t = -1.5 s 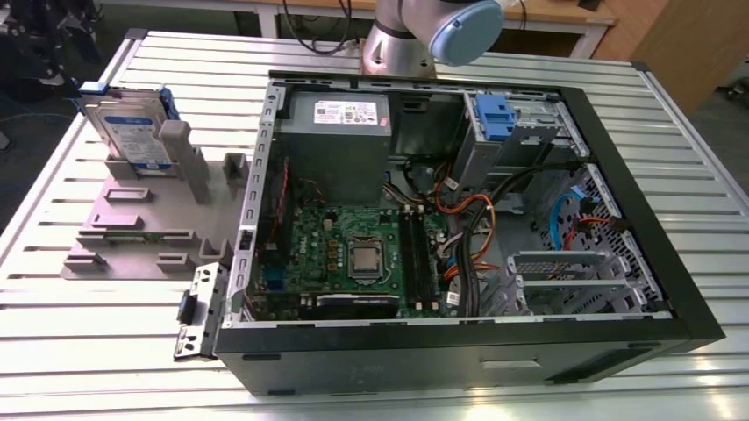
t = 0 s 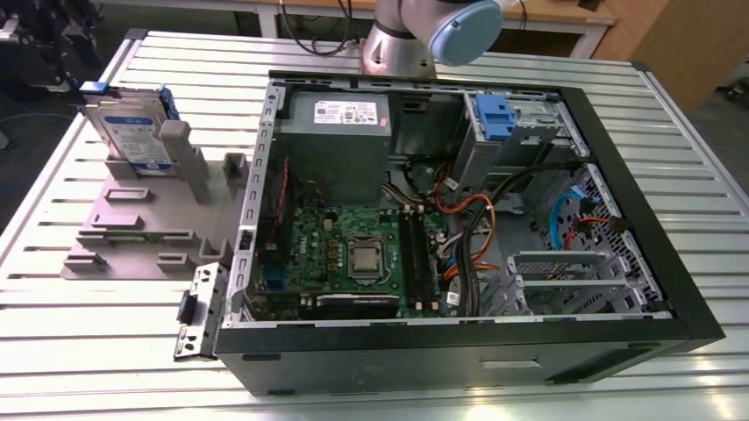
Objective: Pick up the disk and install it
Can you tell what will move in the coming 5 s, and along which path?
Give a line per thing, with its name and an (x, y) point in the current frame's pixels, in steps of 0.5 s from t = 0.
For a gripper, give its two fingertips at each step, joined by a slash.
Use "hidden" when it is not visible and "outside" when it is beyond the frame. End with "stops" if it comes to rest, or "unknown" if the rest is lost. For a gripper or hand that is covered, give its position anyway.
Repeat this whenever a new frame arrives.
gripper: (98, 72)/(80, 103) (100, 73)/(83, 104) (102, 74)/(85, 106) (103, 77)/(86, 108) (103, 77)/(86, 108) (103, 80)/(88, 107) (103, 81)/(89, 108) (103, 84)/(91, 108) (104, 88)/(93, 108) (106, 91)/(95, 111) (107, 94)/(97, 114)

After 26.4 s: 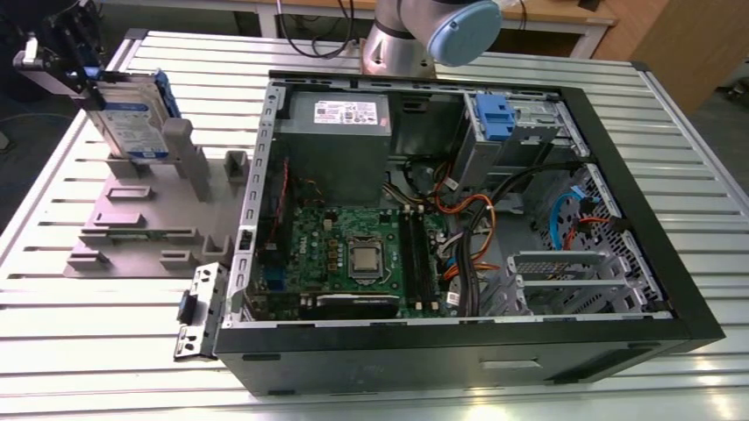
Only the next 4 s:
gripper: (105, 95)/(97, 109) (105, 95)/(97, 109) (105, 95)/(97, 109) (104, 94)/(96, 108) (102, 91)/(94, 105) (100, 88)/(92, 102) (99, 85)/(90, 99) (97, 83)/(88, 96) (95, 80)/(87, 94)

